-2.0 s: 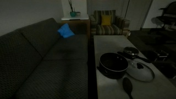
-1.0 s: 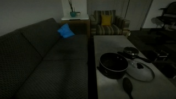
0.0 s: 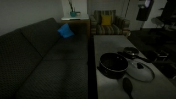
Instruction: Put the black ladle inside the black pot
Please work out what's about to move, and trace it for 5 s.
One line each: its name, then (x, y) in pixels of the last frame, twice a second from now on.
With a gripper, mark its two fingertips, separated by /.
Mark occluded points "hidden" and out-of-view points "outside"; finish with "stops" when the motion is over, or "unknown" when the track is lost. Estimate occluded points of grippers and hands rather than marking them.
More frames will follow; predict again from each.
black two-finger robot gripper: (141, 20)/(165, 19) (139, 23)/(161, 22) (143, 50)/(161, 47) (137, 65)/(154, 61) (135, 68)/(152, 63) (135, 76)/(151, 71) (134, 85)/(150, 81) (133, 86)/(149, 82) (133, 87)/(148, 83) (132, 88)/(147, 83) (129, 92)/(144, 89)

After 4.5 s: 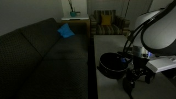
black two-finger robot gripper: (132, 87)/(147, 83) (129, 91)/(144, 88) (126, 95)/(141, 94) (124, 98)/(138, 98) (124, 98)/(138, 98) (124, 98)/(139, 98) (124, 98)/(138, 98) (123, 98)/(137, 98) (121, 98)/(136, 98) stops

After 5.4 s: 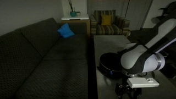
black ladle: (128, 89) (128, 90) (126, 91) (122, 92) (120, 93) (119, 93) (119, 93) (120, 93) (128, 93) (133, 93) (131, 89)
black two-finger robot gripper: (120, 98)/(134, 98) (118, 98)/(132, 98) (117, 98)/(130, 98) (116, 98)/(126, 98) (117, 98)/(121, 98) (118, 98)/(120, 98) (118, 98)/(120, 98) (119, 98)/(121, 98) (126, 98)/(129, 98) (132, 98)/(135, 98) (129, 87)/(132, 87)

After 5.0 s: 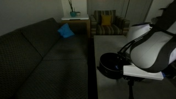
black ladle: (131, 89) (129, 81) (130, 79) (131, 79) (137, 74) (144, 69) (136, 73) (131, 74) (130, 72) (129, 70) (127, 67)
black two-finger robot gripper: (129, 87)/(132, 87) (127, 73)/(130, 73) (128, 71)/(130, 71) (128, 70)/(131, 70) (129, 63)/(132, 63) (132, 59)/(134, 58) (125, 62)/(127, 61) (121, 63)/(123, 62) (120, 62)/(122, 61) (120, 60)/(122, 60) (118, 58)/(120, 57)

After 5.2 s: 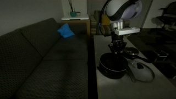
black ladle: (126, 66) (127, 65) (145, 68) (142, 66) (129, 64) (129, 65) (131, 70) (134, 76) (133, 75) (129, 69) (124, 62)
black two-finger robot gripper: (117, 57)/(120, 56) (118, 56)/(120, 55) (131, 59)/(133, 58) (129, 58)/(131, 57) (119, 55)/(121, 54) (118, 56)/(121, 55) (120, 61)/(123, 60) (123, 65)/(125, 64) (122, 65)/(124, 64) (120, 59)/(122, 58) (116, 53)/(118, 52)

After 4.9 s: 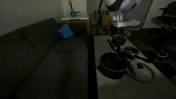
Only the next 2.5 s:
black ladle: (126, 62) (119, 61) (117, 64) (124, 69) (126, 71) (122, 69)
black two-finger robot gripper: (117, 53)/(120, 52) (113, 53)/(116, 53) (113, 56)/(116, 55) (120, 59)/(122, 59) (120, 61)/(123, 61) (117, 62)/(119, 61)

